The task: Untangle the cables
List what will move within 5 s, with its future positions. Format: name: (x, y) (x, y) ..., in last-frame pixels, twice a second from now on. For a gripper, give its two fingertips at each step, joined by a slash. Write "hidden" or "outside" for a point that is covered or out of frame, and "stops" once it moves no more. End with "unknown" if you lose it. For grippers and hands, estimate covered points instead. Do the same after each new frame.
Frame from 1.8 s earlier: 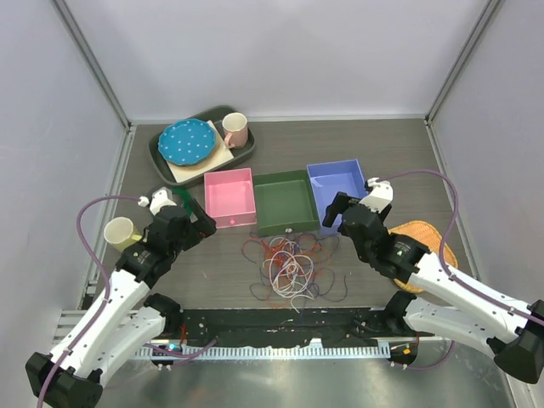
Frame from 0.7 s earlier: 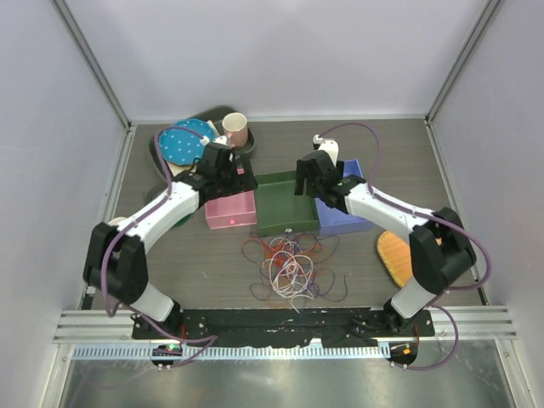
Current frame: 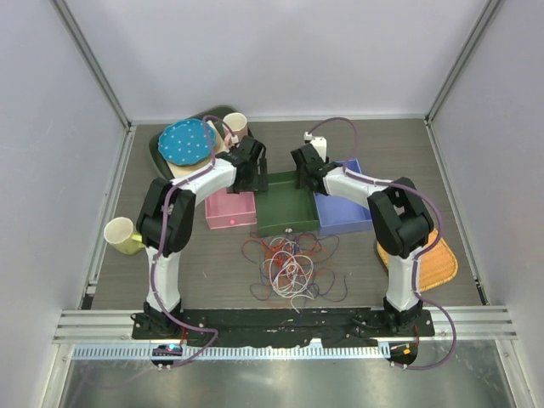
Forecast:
pink box: (230, 198) (245, 191) (258, 182) (268, 170) (271, 162) stops
green box: (286, 202) (298, 198) (310, 188) (320, 173) (322, 165) stops
blue box: (341, 196) (355, 195) (368, 188) (376, 172) (377, 164) stops
white cable: (289, 270) (289, 270) (289, 270) (289, 270) (289, 270) (289, 270) (289, 270) (289, 270) (289, 270) (289, 270) (276, 262)
orange cable: (285, 259) (285, 259) (285, 259) (285, 259) (285, 259) (285, 259) (285, 259) (285, 259) (285, 259) (285, 259) (273, 253)
purple cable: (298, 251) (298, 251) (298, 251) (298, 251) (298, 251) (298, 251) (298, 251) (297, 251) (297, 249) (297, 247) (307, 211)
purple cable: (273, 266) (273, 266) (273, 266) (273, 266) (273, 266) (273, 266) (273, 266) (273, 266) (273, 266) (273, 266) (261, 259)
robot's left gripper: (240, 192)/(263, 190) (264, 184)/(278, 183) (284, 170)/(293, 169) (293, 154)/(302, 151) (294, 151)/(306, 147) (292, 146)/(315, 139) (293, 133)/(319, 127) (234, 220)/(261, 217) (260, 260)/(282, 261) (263, 264)/(285, 266) (266, 266)/(288, 268)
robot's right gripper: (305, 182)/(319, 182) (315, 178)/(324, 179) (336, 171)/(339, 171) (342, 151)/(345, 152) (341, 144)/(346, 145) (327, 144)/(351, 149) (333, 138)/(360, 145) (291, 230)/(316, 222) (296, 244)/(317, 238) (292, 236)/(292, 236) (288, 158)/(289, 158)

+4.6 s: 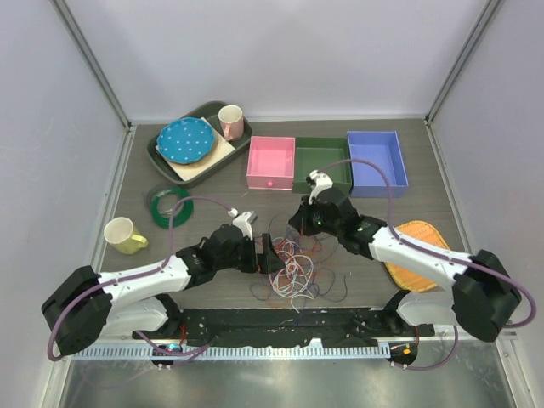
white cable: (289, 270) (271, 259) (252, 247) (240, 246) (233, 248) (241, 248) (242, 248) (246, 249) stops
orange cable: (285, 259) (268, 250) (252, 241) (237, 240) (226, 242) (231, 242) (232, 242) (235, 242) stops
purple cable: (297, 247) (312, 197) (326, 147) hidden hidden (392, 123) (393, 166) (380, 166) (373, 168) (373, 172) (377, 170)
purple cable: (273, 266) (256, 256) (239, 246) (227, 243) (220, 242) (226, 241) stops
robot's left gripper: (262, 262)/(284, 264) (274, 269)/(291, 270) (254, 250)/(255, 250) (215, 250)/(216, 249) (219, 251)/(220, 250) (230, 247)/(231, 247) (233, 248)/(233, 247) (238, 248)/(239, 247) stops
robot's right gripper: (290, 222)/(291, 222) (295, 136)/(295, 136) (376, 55)/(377, 55) (479, 33)/(479, 34) (517, 16)/(518, 16) (470, 11)/(471, 11) (431, 48)/(432, 48) (397, 102)/(397, 103) (393, 141)/(394, 141) (379, 153)/(395, 160) (387, 148)/(403, 160)

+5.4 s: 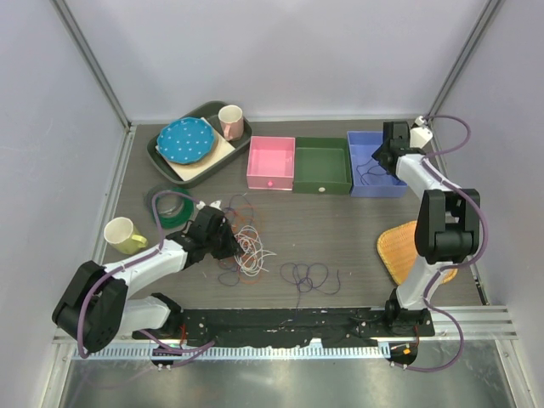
purple cable: (309, 280) (309, 280) (309, 280) (309, 280) (309, 280) (309, 280) (309, 280) (309, 280) (309, 280) (301, 273) (343, 174)
robot's left gripper: (241, 251)/(242, 251) (241, 251)/(242, 251) (241, 251)/(242, 251) (241, 251)/(242, 251) (241, 251)/(242, 251) (241, 251)/(241, 251) (235, 251)/(246, 247) (216, 243)/(242, 234) (207, 251)/(234, 241) (209, 253)/(235, 243) (211, 256)/(237, 247)
robot's right gripper: (382, 159)/(396, 171) (385, 165)/(396, 174) (392, 159)/(392, 159) (377, 144)/(377, 145) (378, 157)/(380, 158) (375, 161)/(387, 169) (330, 146)/(360, 151) (279, 264)/(304, 249) (287, 287)/(310, 274) (295, 264)/(296, 264) (338, 154)/(338, 154)

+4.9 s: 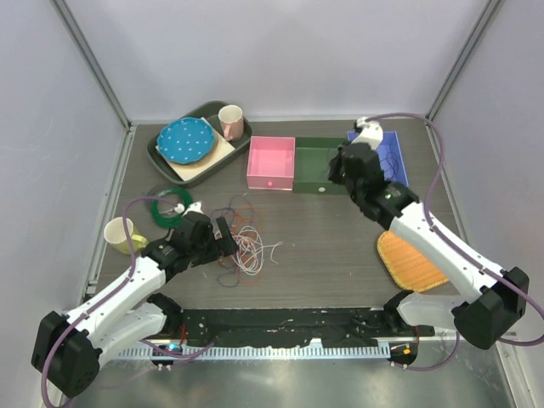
white cable: (250, 251) (250, 251) (250, 251) (250, 251) (248, 251) (248, 251) (248, 251) (248, 245) (249, 234) stops
orange cable: (235, 243) (235, 243) (235, 243) (235, 243) (235, 243) (235, 243) (235, 243) (236, 238) (239, 228) stops
purple cable: (338, 177) (377, 154) (374, 160) stops
purple cable: (230, 241) (230, 241) (230, 241) (230, 241) (230, 241) (230, 241) (230, 241) (233, 236) (238, 226) stops
robot's left gripper: (211, 256)/(237, 246) (210, 257)/(237, 248) (212, 258)/(239, 250) (216, 257)/(242, 249) (205, 251)/(232, 240) (202, 253)/(228, 242) (211, 255)/(236, 242) (225, 242)/(229, 240) (226, 221)/(227, 221) (230, 220)/(231, 220) (231, 222)/(232, 222)
robot's right gripper: (332, 162)/(333, 162) (386, 108)/(386, 108) (370, 139)/(382, 143) (346, 116)/(371, 126) (265, 213)/(288, 202) (254, 235)/(278, 227) (266, 239)/(287, 234) (274, 245)/(279, 244) (282, 248)/(283, 247) (248, 260)/(255, 254) (230, 262)/(246, 251)

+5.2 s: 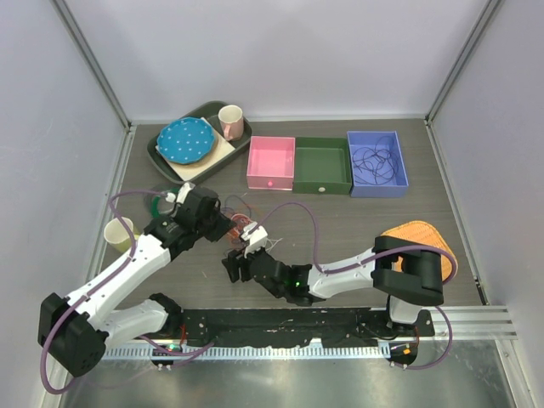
white cable: (253, 234) (252, 235) (259, 236) (261, 234) (253, 230) (246, 232) (244, 235) (240, 240) (239, 246) (243, 251) (243, 250)
orange cable: (241, 228) (242, 229) (245, 227) (247, 225) (244, 224) (240, 226) (240, 228) (243, 231) (242, 243) (241, 257) (241, 256)
purple cable: (239, 226) (240, 228) (242, 228) (243, 226) (245, 224) (253, 223) (267, 222) (282, 219) (286, 216) (280, 212) (279, 212)
robot's left gripper: (233, 224)/(234, 223) (235, 225)/(236, 225) (240, 227)/(241, 227) (240, 224)/(241, 224) (241, 222)/(241, 222) (221, 214)/(221, 214) (216, 225)/(217, 225) (204, 232)/(205, 232) (206, 252)/(230, 237) (246, 215)/(270, 220) (254, 208)/(277, 216)
robot's right gripper: (223, 260)/(239, 250) (233, 270)/(251, 258) (222, 275)/(243, 256) (223, 255)/(245, 242) (231, 245)/(232, 245) (263, 247)/(263, 246) (319, 205)/(320, 205) (372, 174)/(372, 174) (338, 158)/(339, 158) (301, 147)/(302, 147) (299, 152)/(299, 152)

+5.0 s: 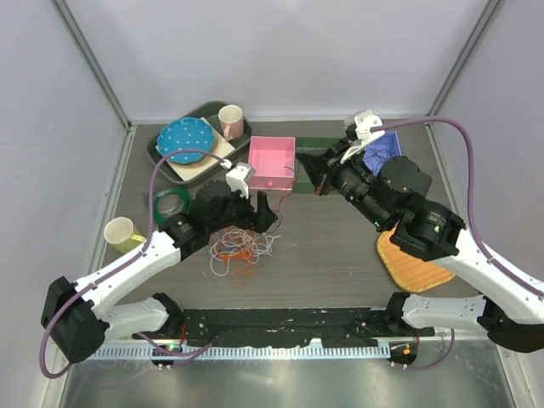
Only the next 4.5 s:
white cable: (243, 250) (245, 247) (245, 246) (246, 245) (246, 244) (246, 244) (247, 244) (269, 245) (284, 251) (282, 257)
orange cable: (241, 256) (241, 247) (237, 245) (234, 242) (232, 241) (232, 241) (233, 242) (245, 245) (255, 253) (258, 260)
purple cable: (279, 212) (286, 209) (284, 215) (281, 221) (280, 221) (279, 220) (274, 219) (294, 200) (332, 165) (338, 154)
robot's left gripper: (254, 208)/(276, 216) (254, 210)/(255, 210) (233, 202)/(234, 202) (219, 233)/(219, 233) (219, 241)/(220, 241) (219, 241)/(219, 241) (217, 243)/(218, 242) (214, 252)/(215, 252) (204, 258)/(205, 257) (199, 265)/(225, 253)
robot's right gripper: (299, 152)/(299, 152) (316, 156)/(317, 156) (321, 224)/(344, 222) (304, 230)/(329, 229) (281, 218)/(306, 223) (290, 218)/(298, 220) (311, 184)/(312, 184) (360, 107)/(361, 107) (413, 24)/(414, 25) (391, 0)/(392, 0)

